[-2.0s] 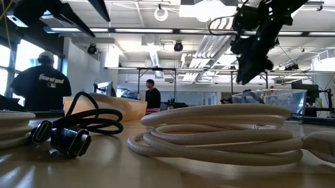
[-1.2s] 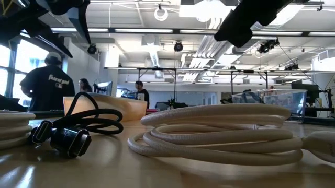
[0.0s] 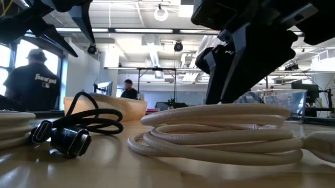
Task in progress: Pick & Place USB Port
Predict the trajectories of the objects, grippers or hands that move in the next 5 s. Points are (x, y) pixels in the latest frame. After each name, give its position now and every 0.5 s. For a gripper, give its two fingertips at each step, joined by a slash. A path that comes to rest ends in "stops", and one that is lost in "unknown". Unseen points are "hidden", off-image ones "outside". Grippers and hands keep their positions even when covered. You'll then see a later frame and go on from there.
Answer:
white braided coiled cable: (229, 135) (229, 132) (229, 131) (228, 131) (228, 131) (228, 131) (225, 123) (218, 110) (206, 78) (199, 32) hidden
robot's left gripper: (94, 42)/(78, 55) (95, 42)/(80, 55) (95, 42)/(80, 55) (95, 42)/(80, 55) (95, 42)/(80, 55) (95, 42)/(80, 55) (95, 42)/(80, 55) (107, 32)/(94, 47) (111, 37)/(94, 52) outside outside
robot's right gripper: (223, 102)/(209, 105) (219, 121)/(206, 122) (214, 121)/(202, 122) (206, 112)/(194, 111) (204, 113)/(193, 111) (207, 129)/(195, 126) (197, 137)/(194, 136) (188, 132)/(188, 132) (174, 106)/(174, 106) (162, 22)/(162, 23) outside

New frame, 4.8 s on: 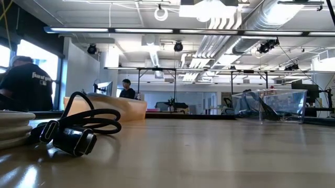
white braided coiled cable: hidden hidden hidden hidden hidden hidden hidden (126, 10) (124, 32) (122, 53) (120, 75)
robot's left gripper: outside outside outside outside outside outside outside outside (119, 37)/(118, 38) (109, 61)/(108, 62) (122, 68)/(122, 69)

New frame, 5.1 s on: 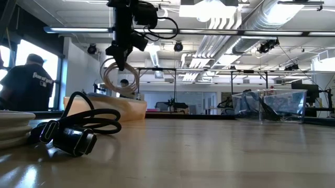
white braided coiled cable: (120, 77) (116, 90) (115, 102) stops
robot's left gripper: (121, 70)/(121, 71) (118, 81)/(116, 84) (120, 73)/(112, 80) (95, 46)/(69, 42) (17, 12)/outside (20, 27)/outside (13, 63)/outside (27, 90)/outside (30, 101)/outside (27, 109)/outside (23, 112)/outside
robot's right gripper: outside outside outside outside outside outside outside (210, 11)/(208, 10) (210, 8)/(206, 9) (207, 4)/(204, 6) outside

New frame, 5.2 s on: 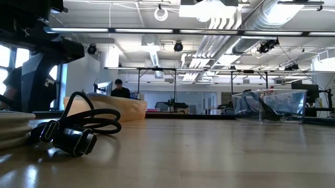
white smooth coiled cable: (12, 130) (11, 131) (5, 131) (13, 119) (46, 38) (106, 17) (112, 52) (116, 83) (116, 90) (116, 93) (116, 93)
black coiled USB cable: (75, 125) (78, 125) (79, 125) (80, 125) (87, 125) stops
robot's left gripper: (26, 114)/outside (24, 132)/outside (12, 130)/(8, 131) (35, 104)/(33, 105) (89, 24)/(88, 24) (123, 3)/(122, 3) (123, 44)/(122, 44) (126, 81)/(126, 81) (124, 92)/(123, 93) (125, 76)/(120, 81) (128, 60)/(121, 66)
robot's right gripper: outside outside outside outside outside outside outside (211, 24)/(205, 23) (206, 38)/(201, 34) stops

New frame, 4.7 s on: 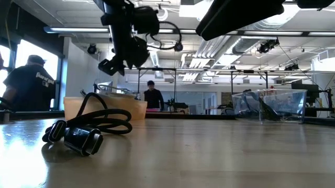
black coiled USB cable: (87, 125) (87, 125) (87, 125) (87, 125) (87, 123) (87, 122) (94, 124) (110, 123) (126, 123) (154, 104) (189, 56)
robot's left gripper: (129, 69)/(123, 75) (114, 53)/(104, 54) (104, 44)/(85, 42) (101, 76)/(77, 77) (95, 91)/(70, 91) (99, 106)/(73, 108) (97, 106)/(69, 108) (94, 117)/(67, 121) (87, 118)/(85, 118) (105, 103)/(105, 103) (141, 65)/(141, 65)
robot's right gripper: (204, 37)/(199, 33) (205, 37)/(200, 33) (198, 29)/(194, 27) (199, 29)/(194, 27) (201, 30)/(195, 28) (200, 31)/(195, 29) (198, 32)/(193, 30) (198, 32)/(193, 30) (197, 31)/(192, 29) (192, 12)/(186, 11) outside

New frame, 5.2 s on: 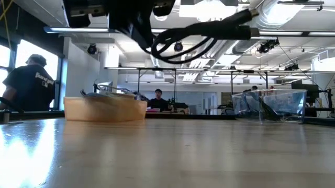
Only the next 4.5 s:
black coiled USB cable: (200, 36) (201, 33) (198, 41) (196, 46) (206, 43) (228, 50) (248, 44) (271, 55) (273, 78) (269, 98)
robot's left gripper: (149, 49)/(149, 49) (153, 39)/(153, 39) (153, 39)/(153, 39) (158, 41)/(157, 41) outside/(164, 0) outside outside outside outside (68, 1)/(57, 6)
robot's right gripper: outside (210, 13)/(201, 6) (199, 41)/(192, 38) (199, 43)/(198, 42) (204, 48)/(203, 48) (218, 56)/(217, 55) (248, 45)/(248, 44) (265, 50)/(266, 50) (264, 78)/(265, 78) (262, 84)/(267, 83)

